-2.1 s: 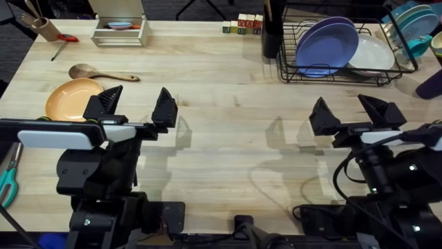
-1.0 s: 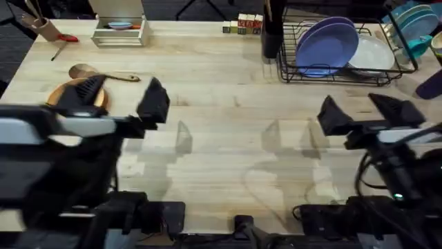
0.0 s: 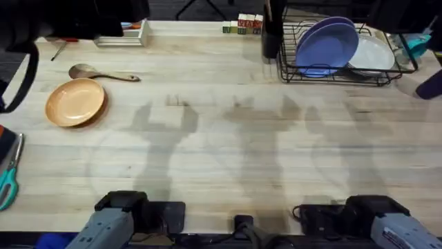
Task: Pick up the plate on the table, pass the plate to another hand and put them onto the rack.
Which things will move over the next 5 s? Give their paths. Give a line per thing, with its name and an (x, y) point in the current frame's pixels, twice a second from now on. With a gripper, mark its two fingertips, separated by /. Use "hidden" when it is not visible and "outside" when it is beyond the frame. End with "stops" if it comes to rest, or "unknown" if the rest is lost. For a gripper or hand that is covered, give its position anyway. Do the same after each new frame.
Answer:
orange plate: (75, 102) (75, 102) (75, 102) (75, 102) (73, 103) (71, 103) (71, 102) (74, 98) (58, 78) (43, 59) (110, 38)
robot's left gripper: outside (44, 9)/(105, 6) outside/(33, 40) outside/(29, 71) (16, 114)/(49, 94) (32, 121)/(61, 102) (43, 113)/(48, 110) (46, 108)/(46, 108) (16, 89)/(16, 89) outside (77, 14)/(77, 14)
robot's right gripper: (379, 3)/(435, 3) (375, 6)/(430, 6) (374, 7)/(429, 7) (374, 9)/(429, 8) (374, 9)/(428, 9) (372, 12)/(427, 11) (372, 12)/(427, 12) (372, 12)/(427, 12) (372, 12)/(427, 11) (372, 12)/(427, 12) (357, 8)/(396, 23)

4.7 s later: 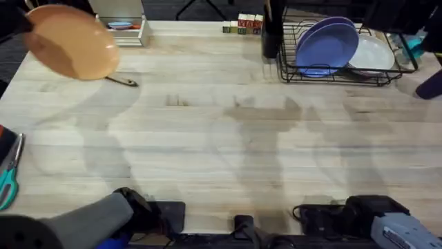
orange plate: (71, 42) (137, 36) (180, 38) (190, 40) (200, 41) (208, 43) (211, 42) (233, 25) (263, 11) (321, 5) (358, 1)
robot's left gripper: (24, 25)/(24, 25) (101, 11)/(101, 11) (149, 10)/(149, 10) (174, 12)/(174, 12) (179, 12)/(179, 12) (179, 13)/(179, 13) (179, 17)/(179, 17) (165, 23)/(197, 10) (159, 12)/outside (154, 7)/outside (154, 6)/outside
robot's right gripper: (374, 9)/(424, 15) (328, 10)/(360, 26) (263, 20)/(288, 34) (227, 42)/(252, 52) (222, 47)/(238, 52) (232, 46)/(241, 49) (238, 49)/(238, 49) (247, 45)/(247, 45) outside outside outside

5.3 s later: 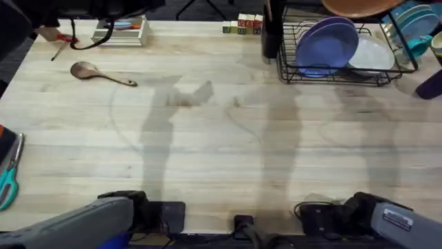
orange plate: (362, 0) hidden hidden hidden hidden hidden (327, 17) (324, 19) (321, 21) stops
robot's right gripper: outside outside outside outside outside outside outside outside (334, 3)/outside (336, 3)/outside outside

